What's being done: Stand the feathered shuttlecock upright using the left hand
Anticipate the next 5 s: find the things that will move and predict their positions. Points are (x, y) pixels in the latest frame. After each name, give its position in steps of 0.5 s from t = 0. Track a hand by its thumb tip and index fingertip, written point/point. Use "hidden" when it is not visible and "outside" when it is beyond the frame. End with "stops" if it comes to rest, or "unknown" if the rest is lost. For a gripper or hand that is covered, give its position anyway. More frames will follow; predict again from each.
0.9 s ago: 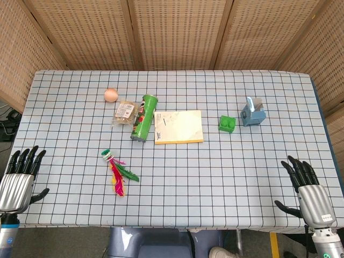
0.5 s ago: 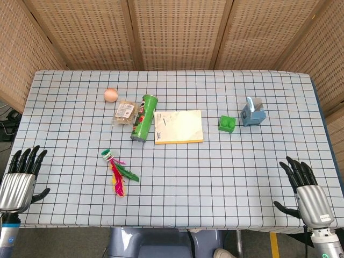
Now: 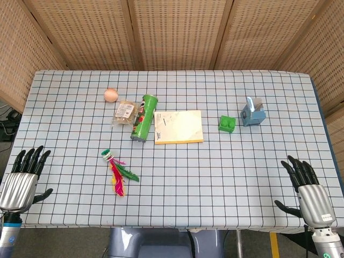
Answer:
feathered shuttlecock: (118, 171) (118, 171) (118, 171) (118, 171) (118, 171) (118, 171) (118, 171) (118, 170) (118, 170) (112, 165) (103, 159)
left robot hand: (52, 190)/(50, 151) (63, 186)/(69, 147) (82, 179)/(90, 157) (104, 176)/(111, 164) (115, 177)/(123, 167) (118, 177)/(125, 168) (119, 176)/(126, 169) (118, 175)/(125, 169) (117, 173)/(123, 168) (111, 167)/(117, 163) (102, 159)/(107, 153)

